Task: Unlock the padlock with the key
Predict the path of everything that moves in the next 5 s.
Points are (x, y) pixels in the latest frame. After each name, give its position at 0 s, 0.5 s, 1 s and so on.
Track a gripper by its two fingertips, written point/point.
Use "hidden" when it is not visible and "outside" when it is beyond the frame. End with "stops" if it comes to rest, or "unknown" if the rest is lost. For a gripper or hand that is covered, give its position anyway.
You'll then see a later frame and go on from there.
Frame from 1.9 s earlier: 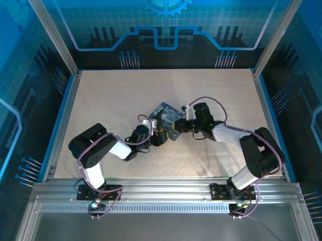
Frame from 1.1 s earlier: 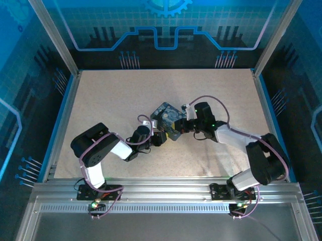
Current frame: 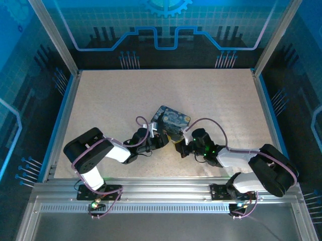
robot's right gripper: (174, 144)/(175, 144) (174, 144)/(174, 144) (173, 143)/(173, 143) (173, 143)/(173, 142) (172, 140)/(173, 140) (172, 138)/(172, 138) (172, 141)/(176, 138) (179, 143)/(184, 139) (174, 145)/(177, 143) (172, 142)/(173, 141) (172, 141)/(172, 140)

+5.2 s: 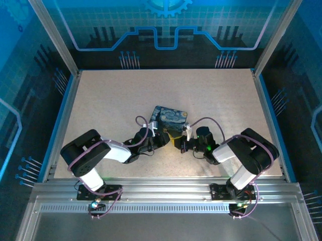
robot's left gripper: (168, 138)/(170, 137) (165, 135)/(171, 132) (155, 141)/(160, 136) (158, 141)/(161, 135) (163, 141)/(165, 136) (166, 140)/(167, 137) (167, 139)/(167, 137) (166, 137)/(166, 136) (163, 136)/(163, 135) stops
robot's right gripper: (172, 140)/(172, 140) (172, 140)/(172, 140) (170, 142)/(170, 142) (169, 143)/(169, 143) (169, 144)/(169, 144) (169, 144)/(170, 144) (172, 142)/(176, 142) (175, 142)/(181, 135) (169, 151)/(172, 141) (169, 147)/(171, 140) (167, 142)/(169, 138)

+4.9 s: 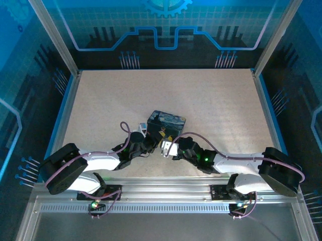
small blue padlock: (164, 134) (163, 134) (163, 134) (163, 134) (164, 136) (165, 139) (167, 142) stops
robot's left gripper: (163, 136)/(163, 135) (163, 136)/(163, 135) (163, 135)/(163, 135) (163, 135)/(163, 135) (163, 136)/(163, 136) (160, 139)/(162, 136) (150, 141)/(155, 135) (135, 139)/(145, 132) (132, 133)/(142, 127) (143, 122)/(152, 119) (144, 126)/(153, 124)
robot's right gripper: (168, 143)/(169, 138) (167, 139)/(168, 138) (168, 138)/(168, 138) (167, 139)/(168, 138) (167, 140)/(167, 140) (168, 144)/(168, 144) (170, 147)/(171, 147) (170, 148)/(170, 148) (168, 146)/(173, 145) (165, 145)/(174, 143) (167, 139)/(177, 137)

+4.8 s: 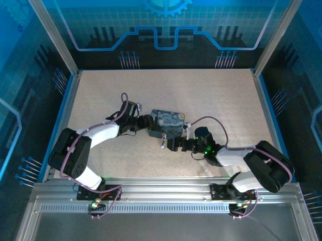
small blue padlock: (164, 142) (167, 141) (167, 141) (167, 141) (166, 141) (165, 142) (164, 143) (166, 143) (168, 142) (170, 141) (173, 139)
small silver key on ring: (163, 147) (164, 144) (164, 144) (164, 144) (163, 144) (162, 145) (161, 145) (163, 146) (166, 146) (167, 144) (174, 141)
robot's left gripper: (143, 125)/(152, 122) (144, 132)/(153, 130) (143, 133)/(152, 131) (143, 134)/(152, 131) (143, 134)/(151, 131) (143, 134)/(151, 131) (143, 134)/(151, 131) (143, 135)/(151, 131) (143, 135)/(151, 132) (143, 135)/(152, 132) (140, 137)/(150, 133)
robot's right gripper: (166, 141)/(175, 140) (168, 134)/(178, 132) (168, 141)/(176, 138) (164, 141)/(171, 138) (164, 141)/(168, 138) (165, 141)/(168, 139) (166, 141)/(168, 141) (168, 140)/(169, 140) (171, 139)/(172, 139) (172, 139)/(173, 139) (177, 137)/(177, 137)

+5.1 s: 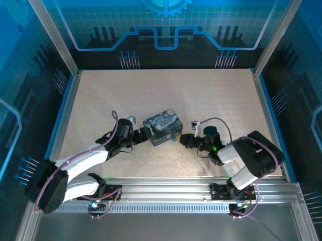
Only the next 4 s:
small blue padlock: (174, 139) (177, 146) (180, 154) (183, 160) stops
small silver key on ring: (176, 141) (178, 145) (179, 150) (181, 153) stops
robot's left gripper: (139, 137)/(150, 133) (130, 138)/(142, 133) (128, 142)/(141, 136) (127, 142)/(141, 136) (125, 141)/(139, 135) (116, 131)/(131, 126) (105, 121)/(123, 119) (102, 121)/(120, 120) (107, 114)/(125, 116)
robot's right gripper: (178, 137)/(178, 137) (180, 142)/(181, 142) (185, 155)/(186, 155) (182, 153)/(183, 153) (182, 148)/(187, 147) (201, 128)/(211, 128) (214, 121)/(231, 121) (214, 116)/(231, 116) (209, 116)/(225, 114)

